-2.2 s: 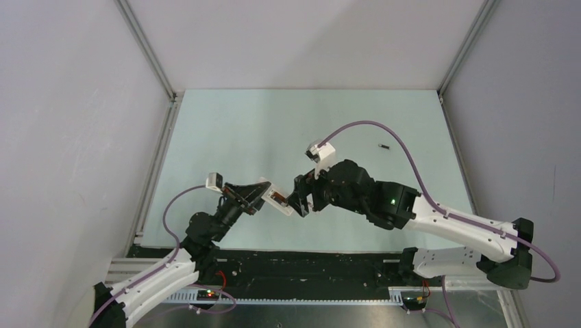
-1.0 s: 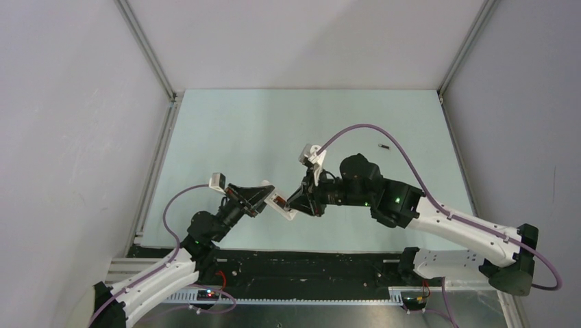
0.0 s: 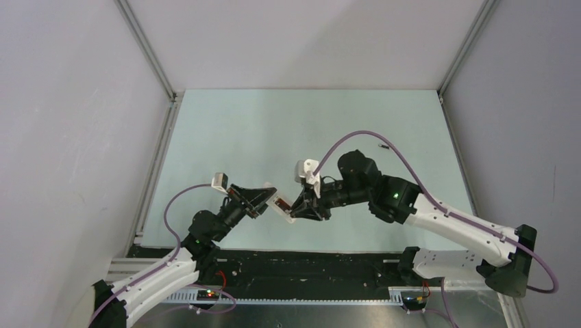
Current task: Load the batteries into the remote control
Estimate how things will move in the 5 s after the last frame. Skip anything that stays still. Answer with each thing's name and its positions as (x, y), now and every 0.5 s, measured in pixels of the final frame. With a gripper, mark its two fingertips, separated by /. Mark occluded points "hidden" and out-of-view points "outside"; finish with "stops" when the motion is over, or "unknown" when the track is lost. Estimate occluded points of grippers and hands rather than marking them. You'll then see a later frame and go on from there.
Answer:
white remote control: (281, 203) (284, 210) (284, 212) (284, 214) stops
black and copper battery: (284, 206) (287, 213) (287, 216) (287, 217) stops
robot's left gripper: (277, 190)/(275, 188) (280, 196)/(279, 194) (280, 199)/(279, 197) (281, 199)/(280, 197) (281, 200)/(280, 198) (281, 200)/(280, 198) stops
robot's right gripper: (291, 214)/(291, 209) (303, 222)/(299, 210) (293, 230)/(284, 211) (290, 228)/(283, 212) (290, 226)/(284, 212) (290, 226)/(285, 214) (290, 226)/(285, 215) (289, 228)/(284, 217) stops

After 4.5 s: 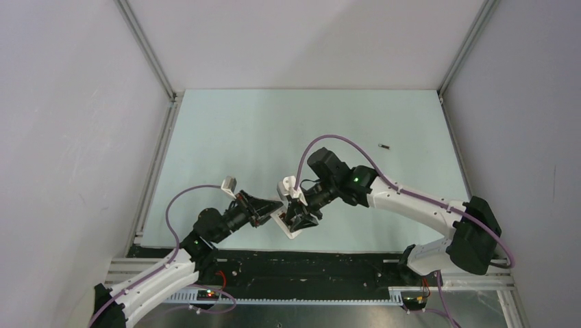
robot's right gripper: (290, 231)/(286, 221) (288, 229)/(284, 220) (286, 228)/(283, 220) (286, 227)/(283, 220) (285, 224)/(283, 219) (282, 220)/(280, 216) (282, 222)/(279, 216) (287, 225)/(284, 214) (284, 235)/(284, 224) (326, 165)/(333, 162) (377, 144)/(388, 143)

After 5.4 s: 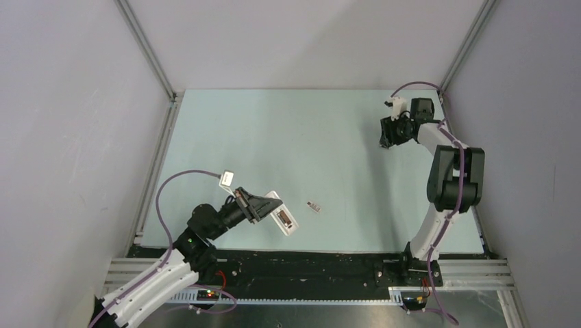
white remote control: (281, 213) (281, 214) (281, 213) (279, 214) (278, 211) (275, 208) (272, 207) (264, 210) (262, 212) (258, 213) (256, 210)
black and copper battery: (283, 218) (283, 219) (282, 218) (281, 219) (280, 217) (277, 215) (274, 214) (267, 217) (266, 219) (263, 220) (261, 217)
small black battery: (384, 146) (384, 146) hidden (377, 154) (347, 150) (317, 171) (306, 217) (307, 232) (310, 232) (310, 227) (311, 213)
robot's left gripper: (280, 200)/(281, 200) (280, 201)/(282, 201) (279, 200)/(281, 200) (278, 201)/(280, 201) (276, 197)/(278, 198) (273, 195)/(275, 195) (271, 192)/(272, 193) (262, 195)/(262, 197) (263, 197)/(263, 200) (259, 198)/(259, 202) (255, 195)/(256, 199)
robot's right gripper: (381, 142)/(391, 138) (382, 143)/(390, 139) (380, 150)/(388, 146) (380, 150)/(380, 150) (357, 142)/(357, 142) (310, 175)/(310, 175) (306, 217)/(306, 217) (307, 233)/(307, 233) (309, 231)/(309, 231) (310, 227)/(310, 227) (311, 212)/(311, 212)

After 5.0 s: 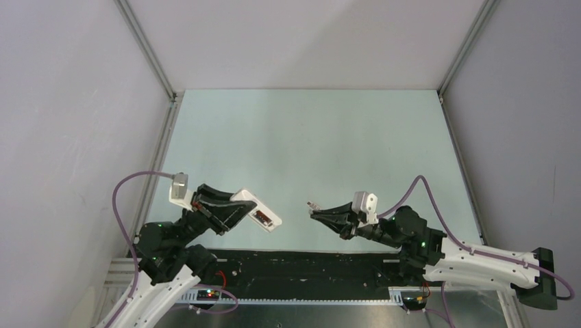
small black battery: (312, 213) (298, 211) (284, 208) (267, 207) (272, 198) (278, 191) (271, 195) (269, 207) stops
robot's left gripper: (255, 196)/(255, 200) (258, 192)/(259, 196) (250, 187)/(253, 190) (262, 192)/(263, 193) (260, 190)/(261, 190) (258, 191)/(258, 192) (258, 190)/(259, 192) (264, 191)/(264, 191) stops
robot's right gripper: (311, 213)/(311, 213) (310, 207)/(310, 207) (300, 205)/(300, 205) (269, 206)/(269, 206) (272, 198)/(272, 198) (284, 188)/(284, 188) (274, 195)/(274, 195) (267, 204)/(267, 204) (267, 207)/(267, 207) (271, 205)/(271, 205) (270, 208)/(274, 205)

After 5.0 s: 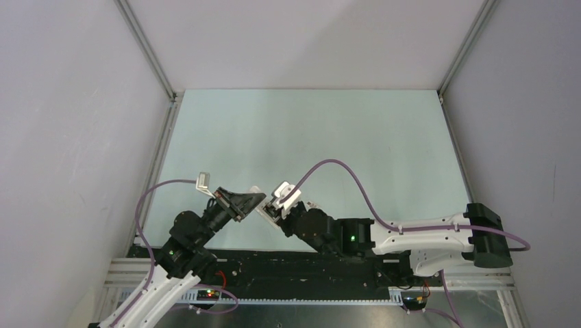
white remote control: (266, 207) (267, 208) (269, 209) (271, 211) (274, 212) (276, 218) (279, 225) stops
black and copper battery: (270, 214) (270, 214) (271, 214) (274, 216) (276, 218) (278, 224) (280, 231) stops
small black battery: (271, 210) (272, 211) (273, 212) (276, 214) (279, 216) (281, 222) (283, 229) stops
robot's left gripper: (264, 194)/(265, 194) (265, 195)/(266, 194) (266, 196)/(267, 195) (267, 197)/(268, 195) (271, 199)/(272, 198) (282, 207)/(284, 207) (284, 214)/(285, 213) stops
robot's right gripper: (271, 208)/(273, 205) (270, 208)/(277, 200) (269, 209)/(278, 200) (271, 213)/(280, 204) (274, 212)/(283, 200) (304, 233)/(304, 218) (288, 237)/(287, 223) (281, 232)/(279, 221) stops

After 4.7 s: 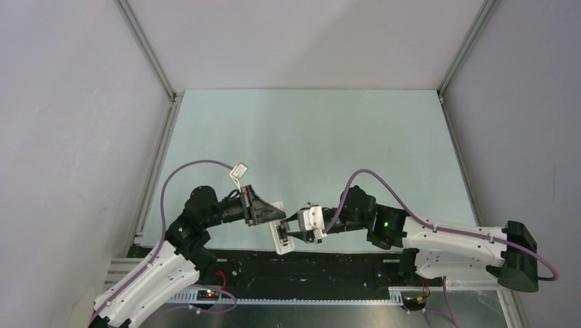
robot's right gripper: (281, 232)/(280, 223) (281, 233)/(280, 225) (282, 234)/(281, 226) (283, 236)/(282, 229) (284, 238)/(282, 232) (281, 239)/(280, 234) (283, 244)/(282, 241) (284, 242)/(283, 232) (300, 213)/(307, 198) (316, 211)/(331, 200) (308, 220)/(322, 208)

